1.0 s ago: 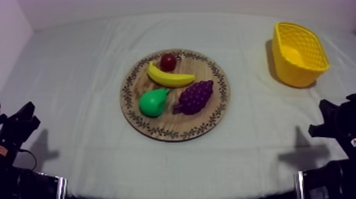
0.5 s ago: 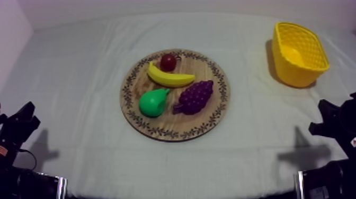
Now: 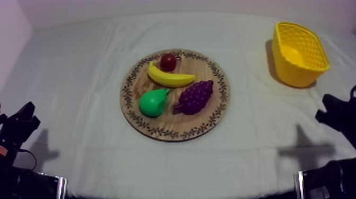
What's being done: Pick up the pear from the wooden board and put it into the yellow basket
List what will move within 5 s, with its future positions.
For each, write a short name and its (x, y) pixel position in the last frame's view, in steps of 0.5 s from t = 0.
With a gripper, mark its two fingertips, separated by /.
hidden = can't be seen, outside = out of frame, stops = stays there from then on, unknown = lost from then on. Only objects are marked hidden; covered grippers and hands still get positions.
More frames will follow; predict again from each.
green toy pear: (154, 103) (154, 103) (154, 103) (154, 103) (154, 103) (154, 103) (154, 103) (154, 103) (154, 103) (166, 94) (217, 60)
right gripper: (323, 98)/(325, 95) (336, 44)/(338, 38) (295, 8)/(295, 2) (217, 32)/(212, 14) (184, 55)/(172, 37) (192, 73)/(152, 72) (181, 92)/(142, 92) (172, 101)/(137, 100) (169, 107)/(138, 106) (177, 98)/(153, 99) (227, 65)/(204, 62)

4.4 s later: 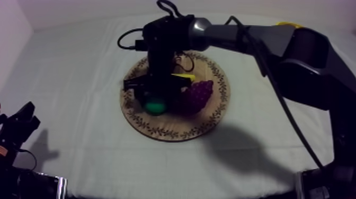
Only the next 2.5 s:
green toy pear: (156, 101) (207, 67) (257, 33) (293, 29) (296, 54) (290, 51)
right gripper: (167, 105)/(143, 106) (217, 71)/(194, 69) (267, 38)/(245, 33) (301, 35)/(281, 28) (312, 40)/(287, 32) (310, 56)/(321, 17)

